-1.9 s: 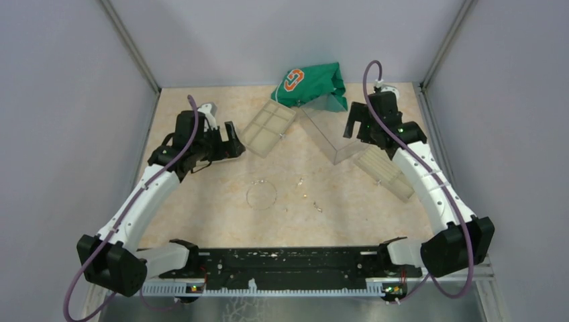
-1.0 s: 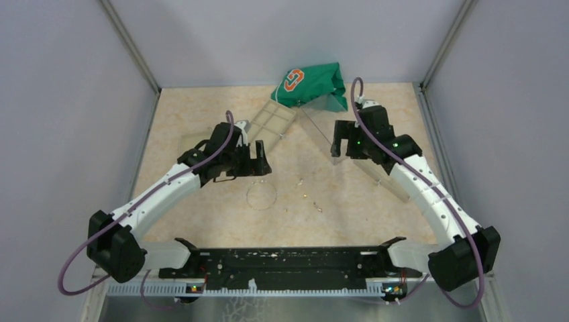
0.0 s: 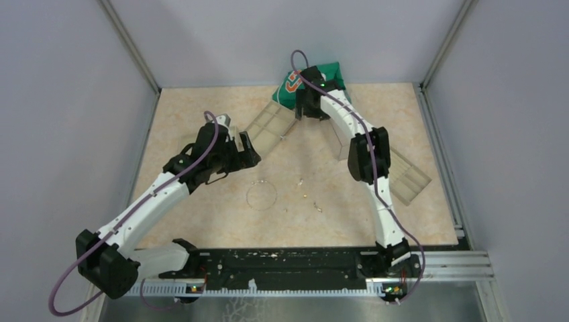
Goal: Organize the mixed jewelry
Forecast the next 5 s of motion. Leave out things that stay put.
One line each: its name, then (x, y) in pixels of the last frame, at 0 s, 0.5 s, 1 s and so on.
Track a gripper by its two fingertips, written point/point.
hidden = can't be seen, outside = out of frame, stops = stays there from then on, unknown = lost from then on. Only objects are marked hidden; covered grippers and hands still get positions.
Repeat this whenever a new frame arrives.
robot's left gripper: (236, 163)/(259, 158) (238, 164)/(261, 160) (235, 159)/(259, 155) (225, 169)/(250, 166) (235, 168)/(260, 167) (231, 172)/(257, 170) (233, 173)/(259, 170) (235, 173)/(260, 171) (235, 173)/(260, 171) (231, 169)/(256, 165) (249, 158)/(267, 148)
robot's right gripper: (301, 119)/(320, 119) (321, 128)/(344, 129) (348, 144)/(372, 149) (362, 156)/(383, 168) (367, 173)/(388, 185) (367, 165)/(385, 179) (358, 179)/(377, 192) (378, 172)/(399, 186) (384, 175)/(405, 190) (368, 187)/(387, 204) (360, 186)/(379, 202)

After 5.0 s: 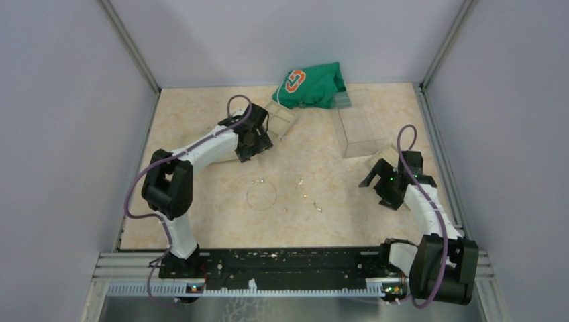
beige tray with square compartments: (269, 128) (275, 136) (280, 146) (290, 157) stops
robot's left gripper: (249, 158)/(266, 148) (249, 158)/(256, 152) (251, 162)/(251, 162) (258, 162)/(262, 162) (252, 155)/(272, 153) (236, 180)/(257, 176) stops
robot's right gripper: (360, 186)/(379, 202) (361, 185)/(380, 201) (360, 186)/(379, 202) (340, 180)/(360, 187) (324, 186)/(333, 187) (303, 194)/(313, 193) (302, 195)/(307, 194) (303, 194)/(304, 194) (305, 195)/(306, 195) (305, 189)/(306, 189) (312, 156)/(313, 156)

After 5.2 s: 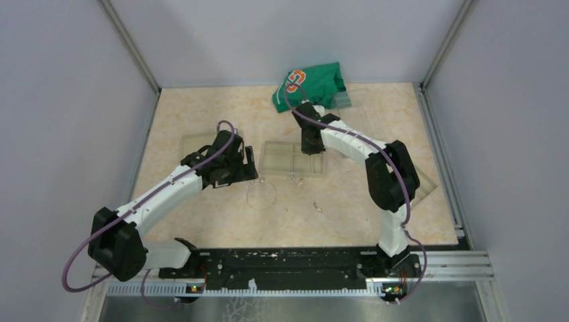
tiny stud earring: (286, 210) (286, 210) (286, 210) (286, 210) hidden hidden hidden hidden hidden hidden (306, 149)
robot's left gripper: (235, 179)/(257, 175) (234, 179)/(256, 175) (237, 180)/(259, 176) (236, 180)/(259, 176) (223, 181)/(245, 173) stops
robot's right gripper: (310, 153)/(311, 153) (306, 150)/(307, 150) (300, 144)/(305, 144) (295, 168)/(303, 167) (279, 206)/(287, 203) (282, 211)/(288, 209) (284, 209)/(286, 208) (290, 200)/(290, 200) (303, 152)/(303, 152) (309, 148)/(310, 148) (304, 146)/(308, 145)

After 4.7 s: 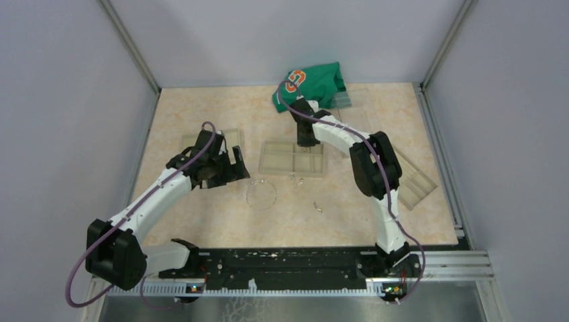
gold drop earring: (317, 207) (317, 207) (317, 207) (317, 207) (316, 207) (314, 207) (312, 203) (308, 189) (301, 174) hidden hidden
robot's right gripper: (306, 145)/(307, 145) (306, 146)/(310, 145) (314, 190)/(321, 190) (313, 208)/(319, 207) (315, 206)/(318, 205) (315, 204)/(315, 204) (314, 200)/(314, 200) (309, 185)/(309, 185) (301, 161)/(301, 161) (299, 165)/(305, 164) (297, 180)/(302, 180)

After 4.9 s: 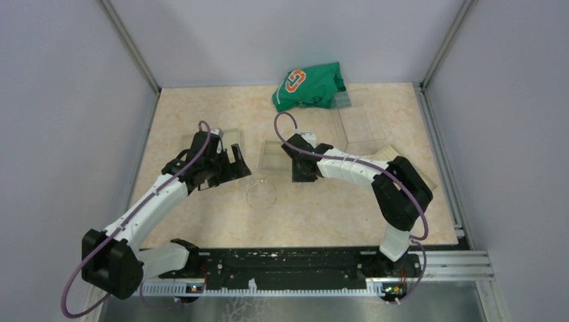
gold drop earring: (300, 181) (300, 181) (300, 181) (301, 182) hidden (307, 165) stops
robot's left gripper: (228, 179)/(250, 172) (228, 181)/(249, 174) (227, 181)/(249, 175) (227, 182)/(249, 175) (227, 182)/(249, 175) (227, 182)/(249, 175) (229, 188)/(251, 182) (242, 188)/(258, 186) (256, 180)/(265, 178) (260, 182)/(265, 182) (263, 182)/(263, 182)
robot's right gripper: (297, 180)/(303, 179) (298, 182)/(303, 183) (299, 180)/(302, 180) (303, 179)/(303, 179) (303, 170)/(303, 170) (307, 159)/(307, 159) (305, 154)/(310, 154) (320, 153)/(326, 153) (327, 157)/(333, 157) stops

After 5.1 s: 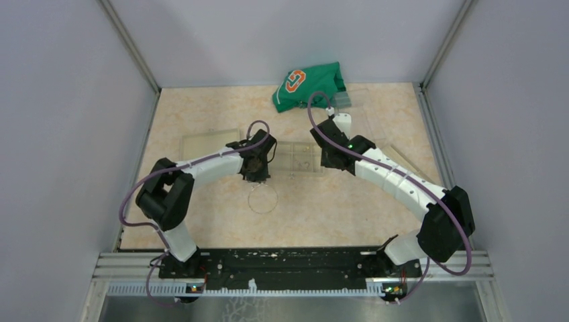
thin wire bangle: (262, 198) (255, 188) (270, 203) stops
robot's left gripper: (263, 181)/(263, 181) (249, 164)/(249, 164) (231, 146)/(233, 145) (252, 182)/(261, 181) (278, 193)/(287, 192) (281, 196)/(287, 195) (281, 190)/(287, 188) (280, 189)/(286, 188) (281, 192)/(287, 191) stops
robot's right gripper: (329, 159)/(335, 159) (329, 158)/(334, 159) (328, 159)/(334, 159) (333, 165)/(339, 165) (341, 162)/(347, 162) (345, 163)/(351, 163) (344, 162)/(350, 163) stops

